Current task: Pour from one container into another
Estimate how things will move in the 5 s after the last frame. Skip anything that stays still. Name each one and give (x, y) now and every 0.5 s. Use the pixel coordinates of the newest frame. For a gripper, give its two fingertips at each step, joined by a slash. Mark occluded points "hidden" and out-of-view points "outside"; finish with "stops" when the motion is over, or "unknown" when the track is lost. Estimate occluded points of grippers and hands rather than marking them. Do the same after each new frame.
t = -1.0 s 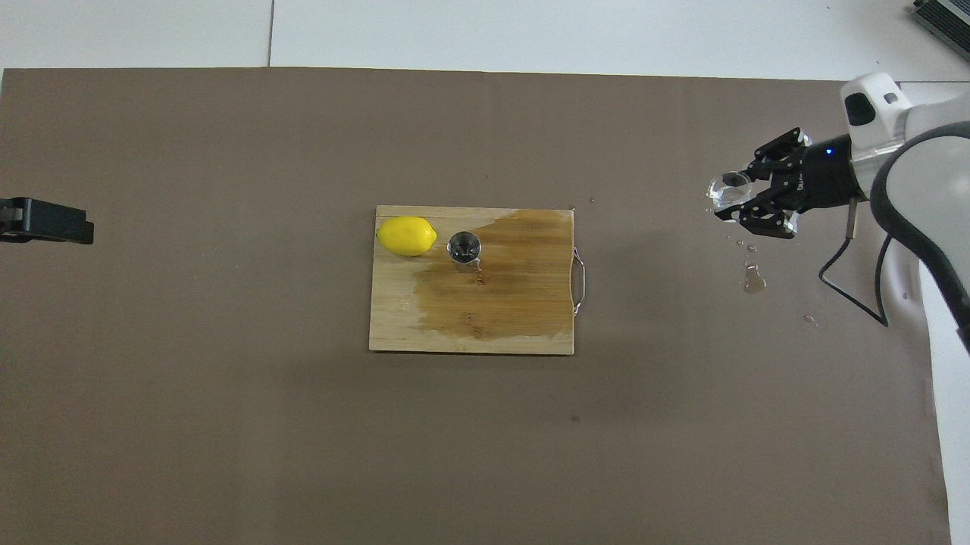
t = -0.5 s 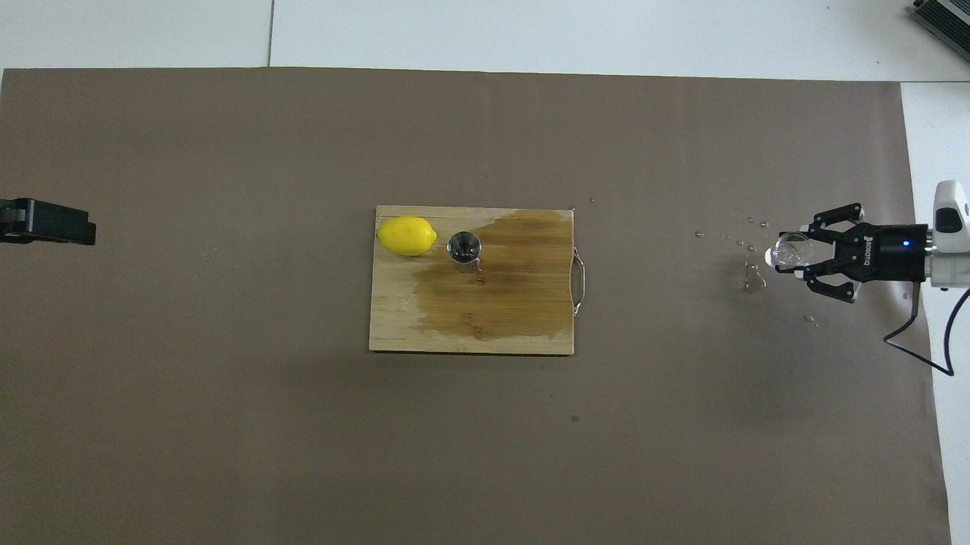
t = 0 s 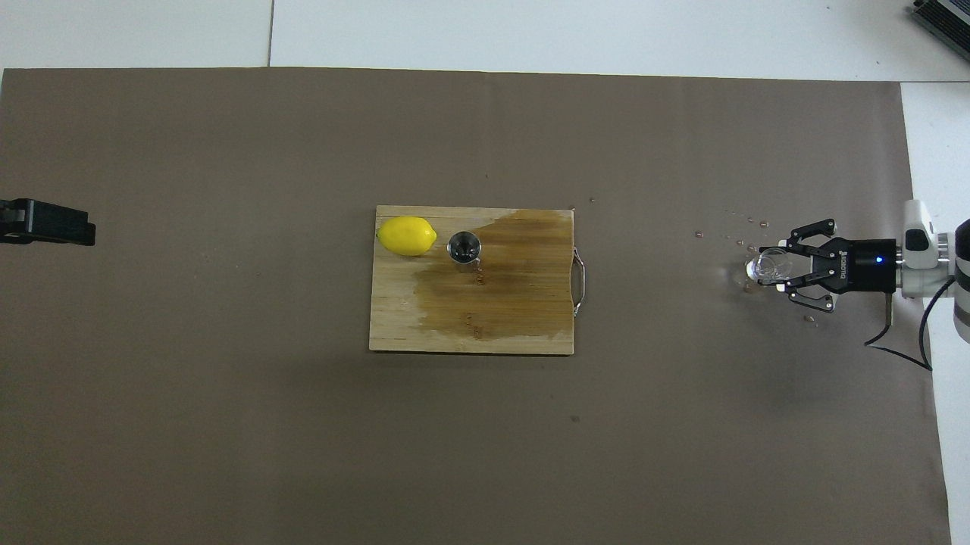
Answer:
robot's right gripper: (759, 252)/(758, 279) (760, 260)/(759, 287) (763, 263)/(762, 290) (773, 224)/(766, 276) (770, 164)/(747, 212) (755, 139)/(713, 179) (790, 150)/(728, 180) (906, 219)/(829, 235) (945, 260)/(861, 254) (954, 268)/(866, 263) (959, 267)/(869, 264)

